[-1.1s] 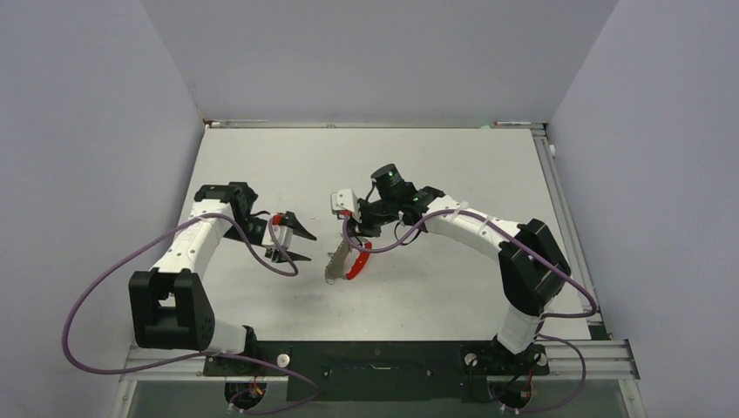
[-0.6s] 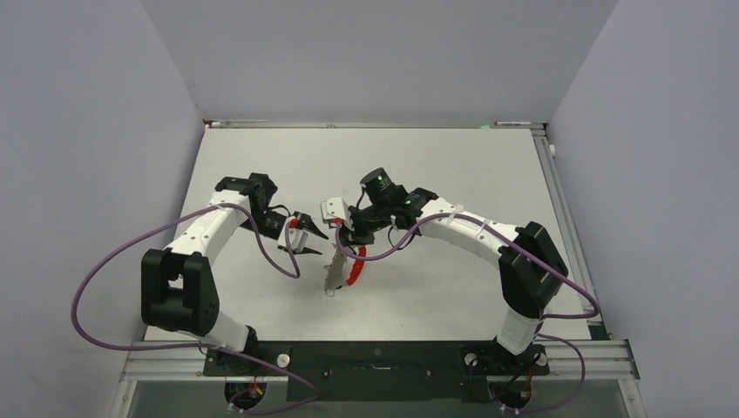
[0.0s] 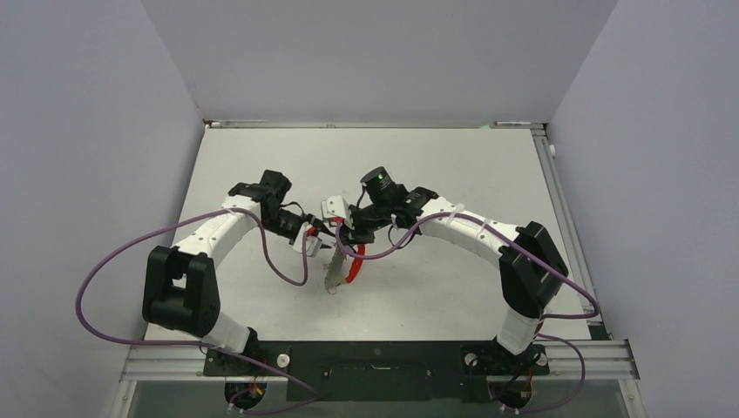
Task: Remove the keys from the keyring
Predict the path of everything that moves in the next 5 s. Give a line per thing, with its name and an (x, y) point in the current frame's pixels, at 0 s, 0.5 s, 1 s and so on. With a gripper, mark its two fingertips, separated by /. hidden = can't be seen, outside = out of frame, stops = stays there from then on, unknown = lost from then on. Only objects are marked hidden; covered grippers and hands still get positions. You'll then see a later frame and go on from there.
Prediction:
grey metal keyring with red handle: (344, 264) (345, 267) (346, 264) (346, 260) (345, 251) (342, 237) (345, 237) (352, 236) (362, 238) (372, 237) (386, 234)
key with black tag: hidden hidden hidden hidden (394, 235) (461, 219) (487, 229) stops
robot's left gripper: (336, 237)/(332, 246) (338, 246)/(337, 250) (339, 247)/(339, 249) (340, 244)/(339, 246) (334, 232)/(334, 234) (329, 215)/(329, 217) (330, 219)/(330, 220) (335, 221)/(336, 221) (342, 226)/(343, 226) (349, 231)/(350, 231) (365, 228)/(366, 228)
robot's right gripper: (338, 244)/(338, 241) (339, 245)/(339, 242) (346, 248)/(345, 245) (356, 252)/(355, 249) (390, 223)/(390, 220) (464, 213)/(465, 211) (488, 226)/(491, 223) (464, 221)/(481, 198) (416, 190)/(434, 173) (381, 229)/(396, 209) (387, 233)/(406, 214)

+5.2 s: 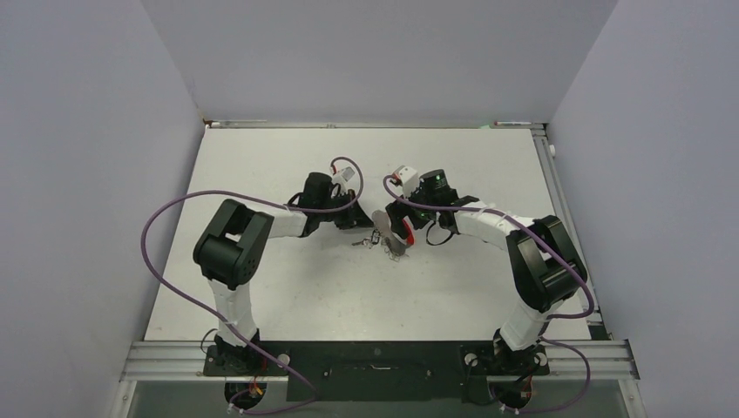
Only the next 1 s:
robot's left gripper: (373, 224)/(374, 224) (369, 219)/(387, 223) (289, 176)/(314, 175)
robot's right gripper: (392, 230)/(413, 211) (414, 217)/(437, 203) (458, 188)/(484, 179)

